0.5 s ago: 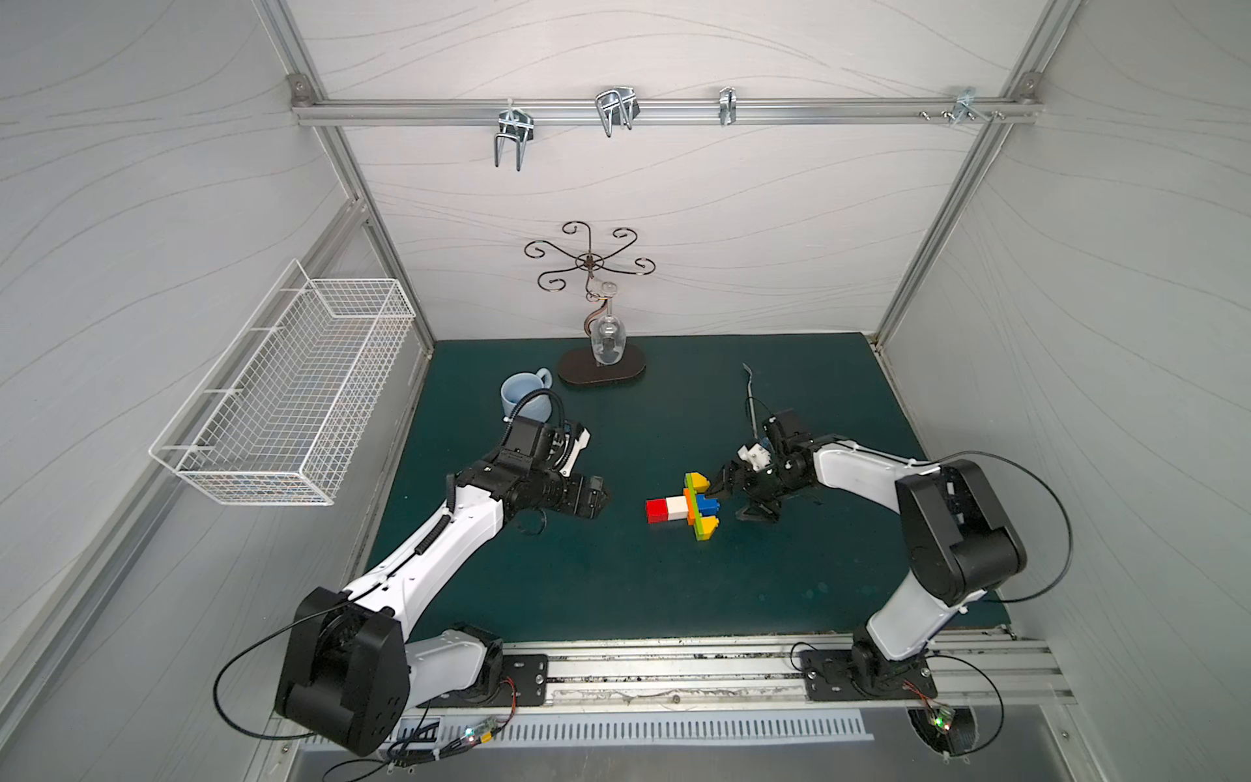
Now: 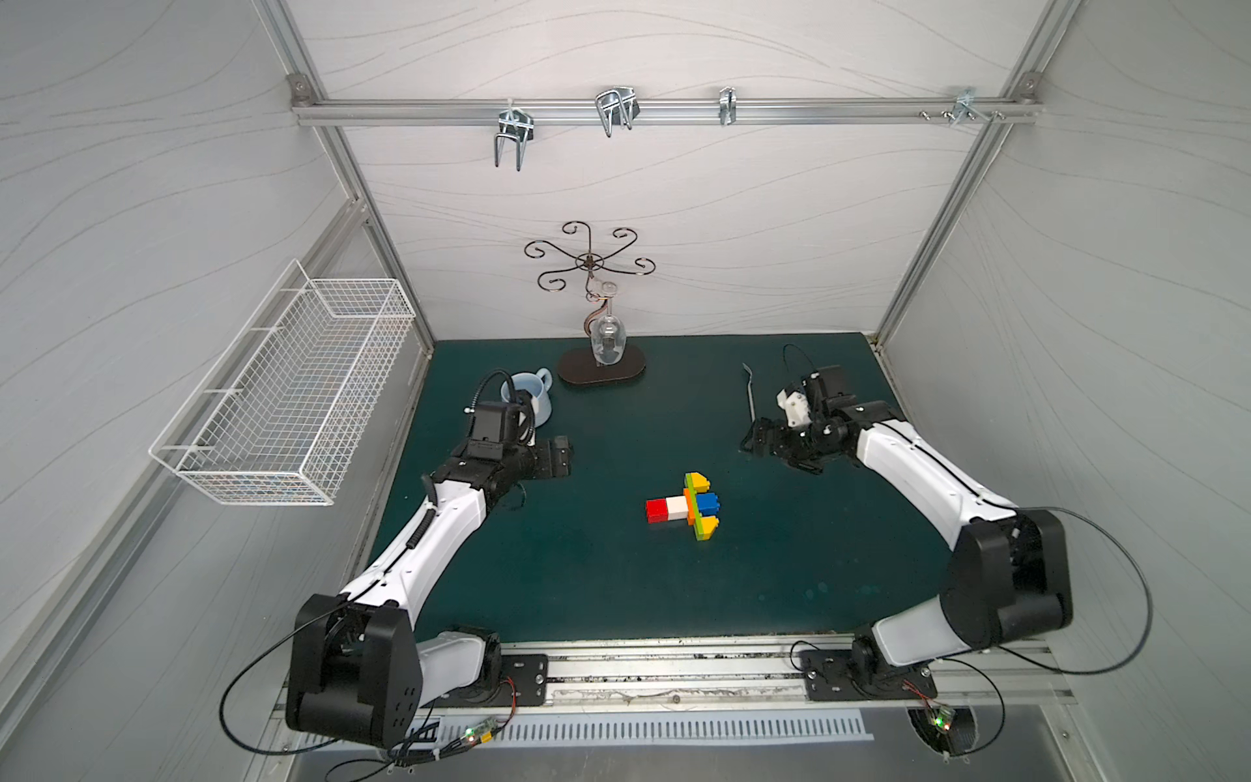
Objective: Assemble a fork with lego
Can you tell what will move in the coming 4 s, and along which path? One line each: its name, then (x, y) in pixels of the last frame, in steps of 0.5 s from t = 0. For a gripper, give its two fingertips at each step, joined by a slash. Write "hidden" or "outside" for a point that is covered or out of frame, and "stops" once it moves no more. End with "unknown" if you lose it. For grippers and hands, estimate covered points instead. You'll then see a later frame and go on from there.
left gripper: (573, 469)/(573, 444) (557, 471)/(557, 449) (542, 473)/(541, 454) stops
right gripper: (743, 440)/(745, 452) (759, 440)/(761, 455) (775, 440)/(777, 459) (784, 443)/(786, 464) (764, 459)/(768, 477) (771, 455)/(775, 477) (788, 445)/(788, 467) stops

